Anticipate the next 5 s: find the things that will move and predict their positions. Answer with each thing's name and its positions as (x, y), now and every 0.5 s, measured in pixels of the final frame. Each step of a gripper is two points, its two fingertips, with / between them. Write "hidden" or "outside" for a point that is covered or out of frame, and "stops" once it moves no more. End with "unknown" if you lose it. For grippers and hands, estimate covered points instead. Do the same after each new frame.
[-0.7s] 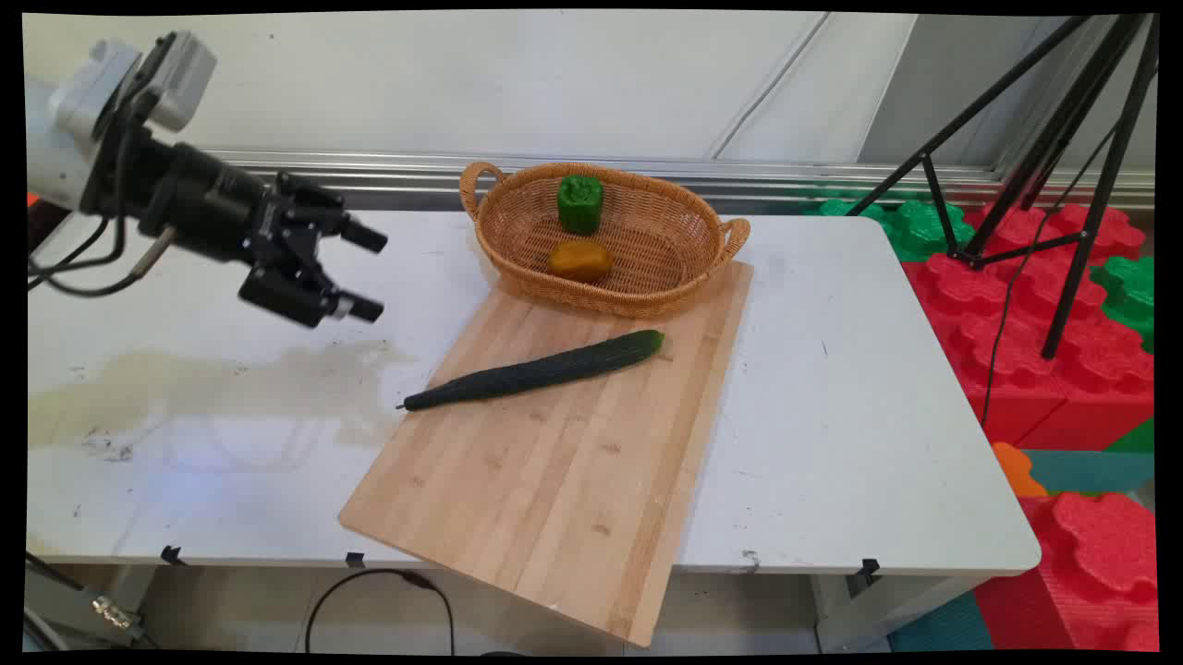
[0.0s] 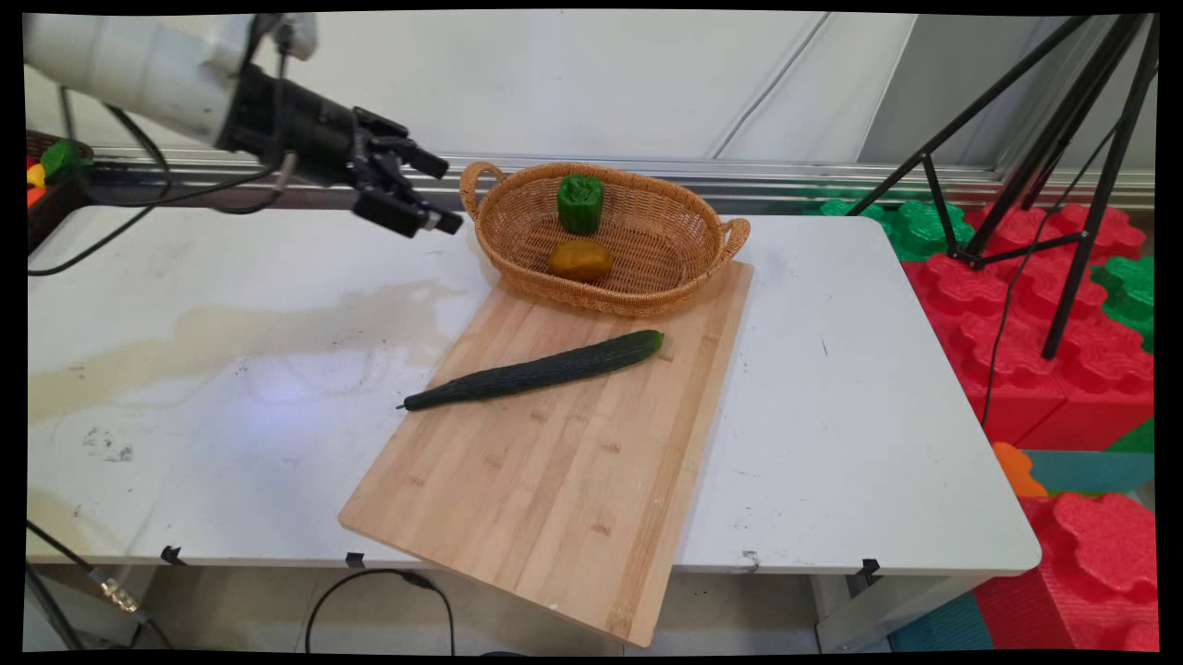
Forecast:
yellow-brown potato: (580, 260) (580, 260) (580, 260) (580, 260) (581, 259) (581, 254) (582, 249) (580, 239) (567, 218) (539, 204) (499, 224)
black two-finger gripper: (458, 225)/(446, 170) (513, 229)/(496, 178) (556, 239)/(538, 193) (576, 258)/(560, 218) (583, 271)/(568, 232) (585, 267)/(571, 230) (588, 263)/(575, 228) (587, 255)/(574, 221) (573, 234)/(560, 200) (545, 221)/(533, 186) (504, 244)/(494, 203)

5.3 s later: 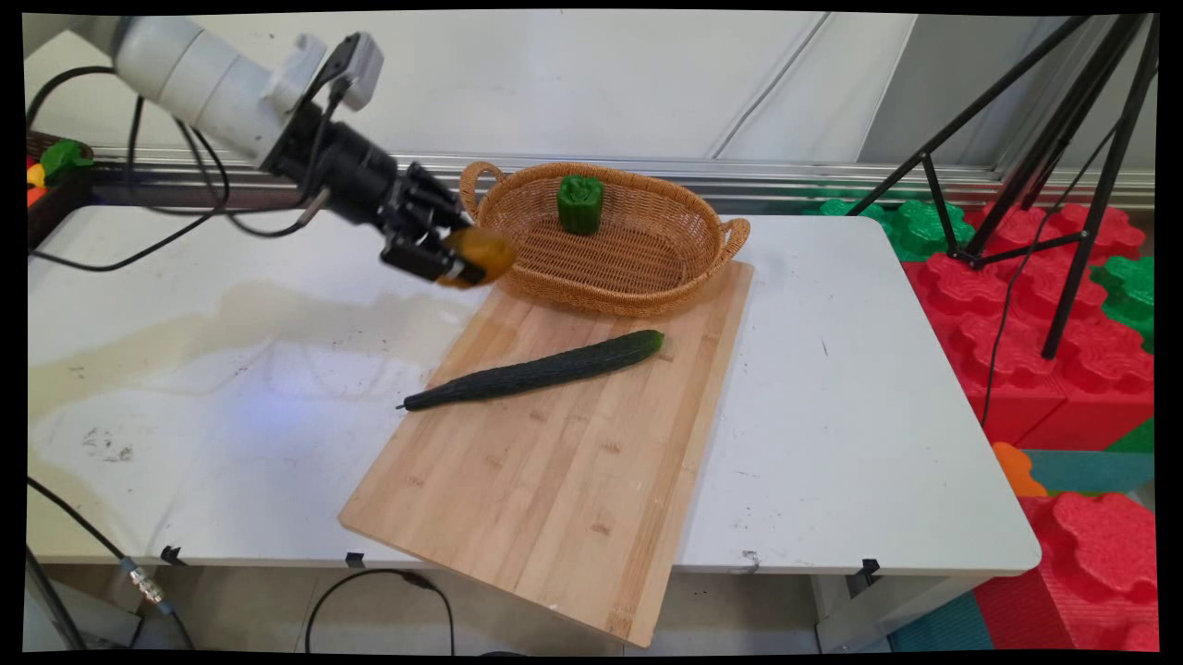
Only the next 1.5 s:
yellow-brown potato: (477, 255) (456, 335) (470, 406) (483, 438)
black two-finger gripper: (481, 277)/(473, 233) (454, 359)/(458, 311) (466, 432)/(473, 382) (482, 463)/(497, 407)

